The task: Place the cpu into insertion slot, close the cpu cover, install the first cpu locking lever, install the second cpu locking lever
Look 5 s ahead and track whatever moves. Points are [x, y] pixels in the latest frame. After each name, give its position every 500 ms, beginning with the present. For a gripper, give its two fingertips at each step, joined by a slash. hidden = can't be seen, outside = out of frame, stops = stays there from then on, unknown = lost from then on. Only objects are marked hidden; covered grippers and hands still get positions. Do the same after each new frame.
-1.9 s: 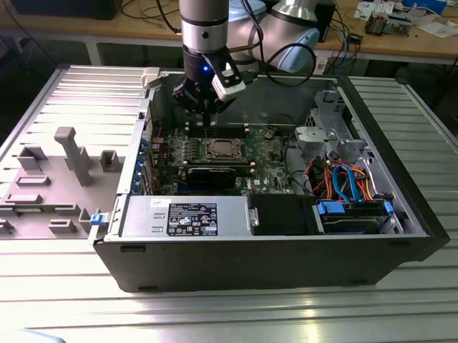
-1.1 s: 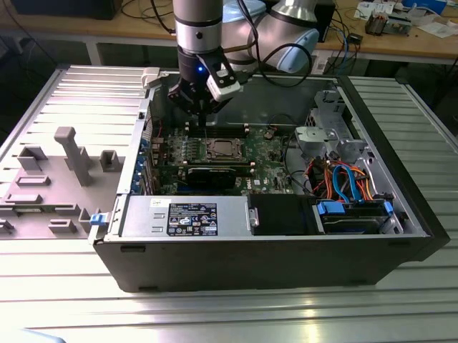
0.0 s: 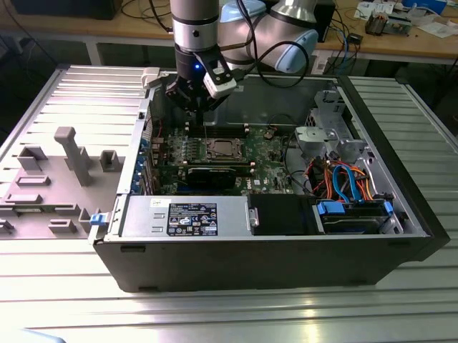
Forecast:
metal CPU locking lever: [205, 131] [205, 131] [205, 131] [205, 131] [205, 131] [206, 131] [208, 131] [215, 132] [220, 132] stops

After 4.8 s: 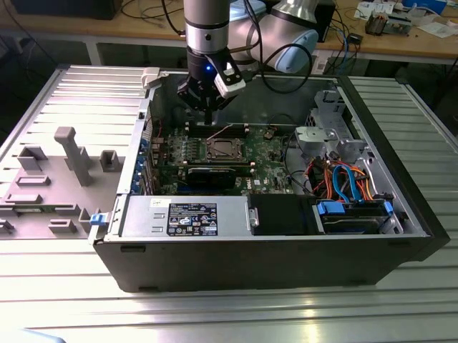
gripper: [209, 123]/[208, 123] [209, 123]/[208, 123] [209, 123]/[209, 123] [212, 122]/[212, 122] [213, 123]/[213, 123] [215, 124]/[215, 124] [217, 127]/[217, 127] [219, 129]/[218, 129] [220, 129]/[220, 129] stops

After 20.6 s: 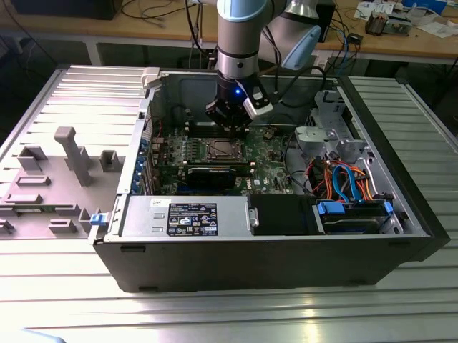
gripper: [232, 137]/[231, 137] [232, 137]/[231, 137] [232, 138]/[232, 138] [232, 139]/[232, 139] [232, 141]/[232, 141] [232, 142]/[232, 142] [232, 144]/[232, 144] stops

